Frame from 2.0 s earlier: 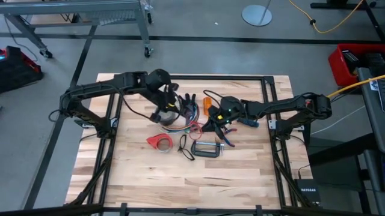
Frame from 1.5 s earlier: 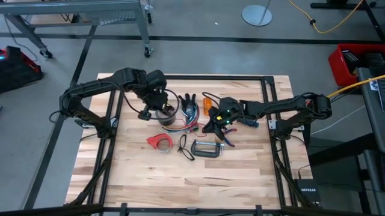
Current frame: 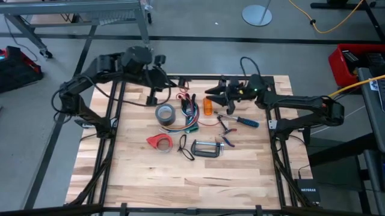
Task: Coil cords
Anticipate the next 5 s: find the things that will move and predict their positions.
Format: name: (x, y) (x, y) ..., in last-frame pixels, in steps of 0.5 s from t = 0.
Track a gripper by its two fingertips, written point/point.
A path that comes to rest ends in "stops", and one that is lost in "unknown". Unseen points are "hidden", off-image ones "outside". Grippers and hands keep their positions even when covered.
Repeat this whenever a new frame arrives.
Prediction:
black wire spool: (182, 83) (193, 87) (195, 89) (198, 93) (200, 94) (200, 90) (207, 93) (217, 99) (226, 112) (217, 108) (211, 107)
thin red wire: (192, 108) (195, 109) (195, 110) (196, 112) (196, 112) (196, 111) (197, 110) (199, 109) (202, 112) stops
robot's left gripper: (176, 85)/(176, 85) (188, 89)/(188, 89) (188, 92)/(188, 92) (191, 95)/(191, 95) (194, 96)/(194, 96) (194, 91)/(194, 92) (175, 68)/(176, 73) (146, 88)/(147, 91) (159, 110)/(159, 111) (172, 111)/(172, 111) (185, 112)/(185, 112)
robot's right gripper: (206, 96)/(205, 92) (206, 89)/(205, 84) (205, 91)/(204, 85) (205, 93)/(204, 87) (204, 93)/(204, 90) (204, 90)/(204, 90) (207, 90)/(207, 90) (221, 97)/(221, 97) (230, 110)/(230, 110) (219, 107)/(219, 107) (212, 104)/(212, 104)

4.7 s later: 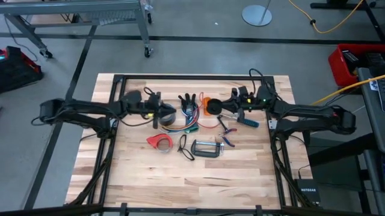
black wire spool: (214, 106) (210, 107) (209, 107) (210, 107) (209, 108) (208, 109) (206, 111) (204, 118) (205, 118) (207, 116) (209, 110)
robot's left gripper: (177, 111)/(177, 111) (189, 111)/(189, 111) (198, 107)/(198, 112) (199, 103)/(200, 109) (200, 102)/(201, 108) (200, 105)/(201, 111) (200, 106)/(200, 109) (197, 105)/(197, 105) (195, 105)/(195, 105) (196, 106)/(196, 106) (200, 104)/(200, 104)
robot's right gripper: (217, 105)/(217, 105) (211, 105)/(211, 104) (212, 105)/(212, 105) (213, 103)/(213, 103) (213, 106)/(213, 106) (211, 106)/(211, 106) (209, 109)/(209, 109) (207, 116)/(207, 115) (209, 119)/(209, 119) (211, 114)/(211, 113) (213, 109)/(213, 109)

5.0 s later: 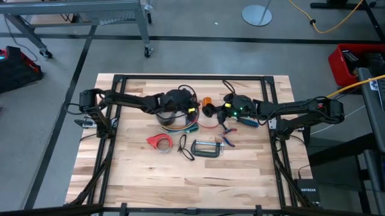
black wire spool: (209, 110) (210, 105) (211, 97) (208, 93) (209, 97) (211, 105) (214, 112) (216, 116) (218, 118) (219, 118) (219, 113)
robot's left gripper: (200, 105)/(200, 105) (200, 107)/(200, 107) (206, 106)/(206, 106) (209, 112)/(209, 112) (205, 116)/(205, 116) (202, 116)/(202, 117) (200, 117)/(200, 118) (197, 112)/(197, 112) (196, 109)/(196, 109) (195, 117)/(195, 117) (201, 105)/(201, 105)
robot's right gripper: (213, 109)/(213, 109) (215, 104)/(215, 104) (215, 98)/(215, 98) (214, 91)/(214, 91) (211, 98)/(211, 98) (215, 104)/(215, 104) (216, 110)/(216, 110) (222, 120)/(222, 120) (221, 117)/(222, 117) (223, 116)/(223, 116) (223, 112)/(223, 112)

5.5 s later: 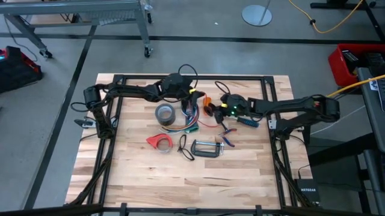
black wire spool: (210, 110) (206, 99) (205, 91) (202, 85) (205, 86) (210, 86) (215, 86) (223, 82) (228, 81) stops
thin red wire: (203, 115) (204, 115) (205, 113) (207, 112) (208, 112) (209, 110) (210, 109) (212, 105) (213, 100) (215, 102) (218, 111)
robot's left gripper: (204, 94)/(204, 94) (207, 100)/(207, 100) (208, 110)/(208, 110) (206, 117)/(206, 117) (203, 118)/(203, 120) (203, 118)/(203, 118) (201, 119)/(201, 119) (198, 120)/(198, 120) (203, 117)/(203, 119) (208, 118)/(208, 123) (201, 120)/(201, 125)
robot's right gripper: (214, 109)/(214, 109) (211, 98)/(211, 98) (209, 89)/(209, 89) (206, 85)/(206, 85) (209, 86)/(209, 86) (215, 85)/(215, 85) (220, 85)/(220, 85) (228, 81)/(228, 80) (235, 82)/(235, 81) stops

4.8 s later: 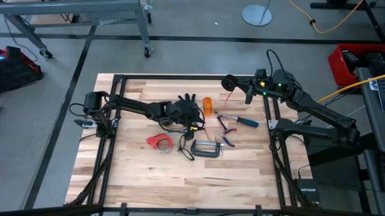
black wire spool: (229, 83) (223, 81) (216, 79) (211, 78) (208, 80) (205, 84) (202, 85) (202, 86) stops
robot's left gripper: (205, 123)/(205, 128) (209, 112)/(210, 118) (213, 109)/(215, 114) (215, 106)/(216, 111) (213, 101)/(215, 106) (215, 103)/(217, 109) (214, 103)/(216, 108) (214, 102)/(216, 108) (215, 105)/(217, 111) (217, 107)/(218, 110) (217, 109)/(217, 109)
robot's right gripper: (234, 82)/(234, 82) (231, 85)/(231, 85) (222, 80)/(222, 80) (215, 76)/(215, 76) (213, 80)/(213, 80) (208, 83)/(208, 83) (206, 85)/(206, 85) stops

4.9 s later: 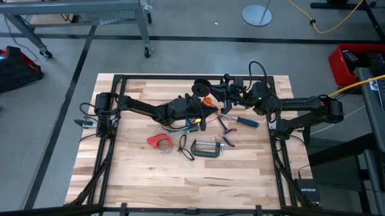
black wire spool: (201, 88) (205, 93) (215, 100) (211, 111) (211, 115) (210, 119) (208, 119) (205, 118) (204, 118) (205, 119) (209, 117)
thin red wire: (214, 113) (212, 116) (208, 117) (205, 118) (203, 120) (200, 122) (199, 122) (202, 124) (204, 124) (203, 123) (203, 116)
robot's left gripper: (217, 109)/(218, 109) (213, 113)/(213, 113) (200, 106)/(200, 106) (199, 104)/(199, 104) (191, 105)/(191, 105) (189, 102)/(189, 102) (188, 111)/(188, 114) (194, 119)/(192, 125) (194, 120)/(192, 125) (191, 118)/(191, 118) (196, 108)/(196, 108)
robot's right gripper: (205, 86)/(205, 86) (209, 89)/(209, 89) (221, 99)/(221, 99) (214, 108)/(214, 108) (214, 113)/(214, 113) (214, 117)/(214, 117) (213, 117)/(213, 117) (208, 116)/(208, 116) (207, 116)/(207, 116) (208, 118)/(208, 118) (212, 116)/(213, 116)

